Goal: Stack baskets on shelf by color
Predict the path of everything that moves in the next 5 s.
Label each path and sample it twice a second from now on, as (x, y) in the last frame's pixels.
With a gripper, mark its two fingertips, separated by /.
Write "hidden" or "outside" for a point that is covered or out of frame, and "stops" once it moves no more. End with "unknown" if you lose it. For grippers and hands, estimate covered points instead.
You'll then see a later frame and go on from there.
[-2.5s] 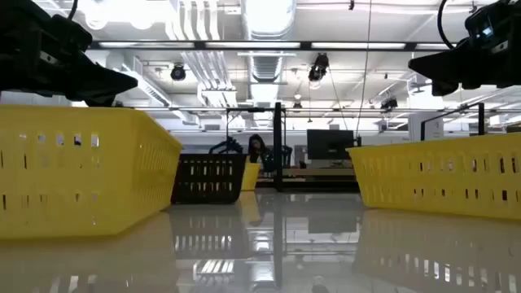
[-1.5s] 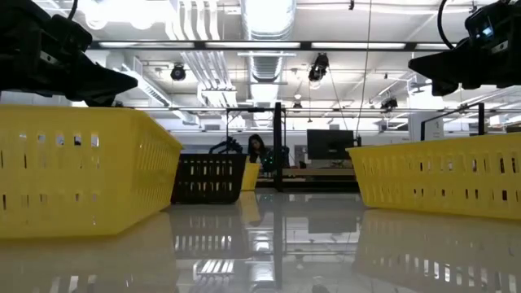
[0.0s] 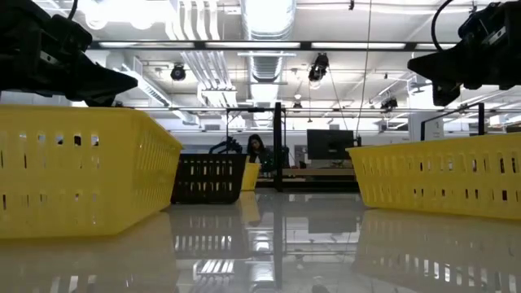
black slotted basket: (206, 178) (206, 178) (206, 178) (206, 178) (206, 178) (205, 178) (203, 178) (200, 178) (199, 177) (199, 177) (247, 135)
robot's left gripper: (137, 92)/(137, 91) (137, 91)/(137, 91) (137, 92)/(137, 91) outside (181, 23)/(181, 22) (259, 108)/(259, 108) (248, 130)/(250, 124) (219, 172)/(221, 175) (226, 142)/(228, 146) (214, 169)/(216, 175) (228, 151)/(228, 151)
robot's right gripper: (411, 71)/(411, 71) (411, 61)/(411, 61) (410, 66)/(410, 66) (406, 71)/(406, 71) (406, 75)/(406, 75) (406, 80)/(406, 80) (406, 86)/(406, 86) (406, 88)/(406, 88) (405, 94)/(405, 94) (404, 96)/(404, 96) (415, 82)/(414, 82)

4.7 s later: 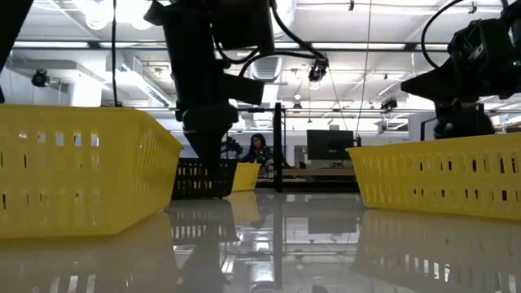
black slotted basket: (199, 177) (291, 100) (334, 82) (346, 95) (328, 132) (324, 149) (322, 152) (320, 154) stops
robot's left gripper: (212, 174)/(213, 176) (300, 86)/(300, 86) (350, 43)/(350, 43) (355, 92)/(355, 92) (332, 134)/(332, 134) (323, 150)/(323, 150) (322, 149)/(325, 151) (328, 117)/(332, 118) (350, 103)/(355, 104) (330, 121)/(339, 123) (333, 114)/(343, 115)
robot's right gripper: (405, 96)/(405, 96) (418, 80)/(418, 80) (428, 90)/(428, 90) (420, 92)/(420, 92) (420, 93)/(420, 93) (418, 95)/(418, 95) (418, 95)/(418, 95) (419, 95)/(419, 95) (440, 86)/(440, 86) (478, 37)/(478, 37) outside

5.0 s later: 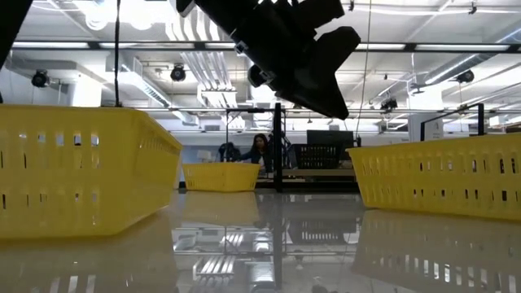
white plastic bin: hidden hidden hidden hidden hidden hidden (388, 63) (384, 107) (379, 151) stops
robot's left gripper: (333, 114)/(343, 115) (333, 113)/(343, 114) (334, 112)/(344, 113) (352, 82)/(365, 79) (353, 39)/(368, 33) (309, 17)/(322, 13) (292, 45)/(304, 42) (294, 42)/(307, 38) (296, 39)/(309, 35) stops
robot's right gripper: outside outside outside outside outside outside (398, 47)/(398, 47) (391, 116)/(391, 116) (383, 131)/(383, 131) (377, 130)/(377, 130) (377, 131)/(375, 129)

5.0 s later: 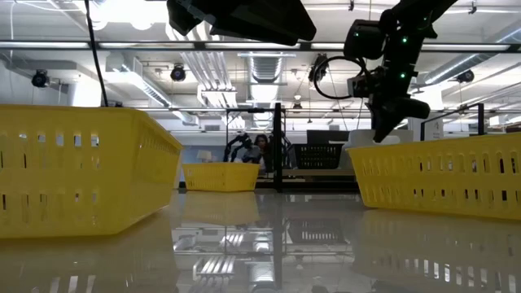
yellow slotted basket: (450, 176) (450, 176) (450, 176) (450, 176) (451, 176) (450, 159) (430, 34) (404, 58) (406, 93) (426, 114) (434, 146)
robot's right gripper: (377, 131)/(375, 129) (395, 93)/(393, 91) outside outside outside outside (504, 13)/(504, 13) (420, 51)/(420, 51) (418, 85)/(418, 85) (441, 103)/(441, 103) (443, 133)/(443, 133)

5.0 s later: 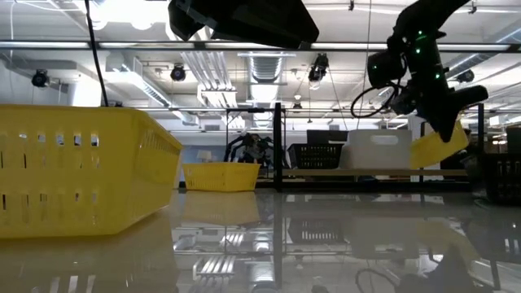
yellow slotted basket: (434, 146) (436, 153) (438, 155) stops
robot's left gripper: (299, 42)/(312, 37) (299, 42)/(312, 37) (300, 40)/(314, 34) (301, 39)/(315, 33) (298, 26)/(311, 21) outside outside outside outside outside outside
robot's right gripper: (443, 133)/(443, 133) (444, 143)/(443, 143) (442, 128)/(436, 125) (445, 114)/(443, 113) (436, 72)/(435, 73) (440, 51)/(440, 51) (438, 64)/(438, 64) (439, 71)/(439, 71) (439, 72)/(439, 72) (462, 29)/(462, 29) outside

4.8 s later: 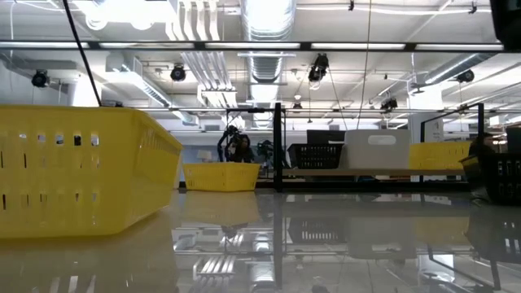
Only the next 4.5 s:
white plastic bin: hidden (352, 31) (380, 92) (392, 151) (394, 164) (396, 164) (396, 164) (392, 118) (389, 68) (386, 24)
robot's left gripper: outside outside (369, 75)/(369, 75) (401, 169)/(401, 169) (414, 152)/(415, 153) (394, 101)/(413, 97) (269, 73)/(282, 65) (243, 99)/(265, 87) (249, 97)/(272, 84) (265, 81)/(290, 65)
robot's right gripper: (505, 26)/(505, 26) outside outside outside (493, 96)/(473, 93) (481, 97)/(454, 92) (426, 115)/(411, 115) (419, 158)/(407, 156) (425, 113)/(425, 113) (399, 44)/(399, 44)

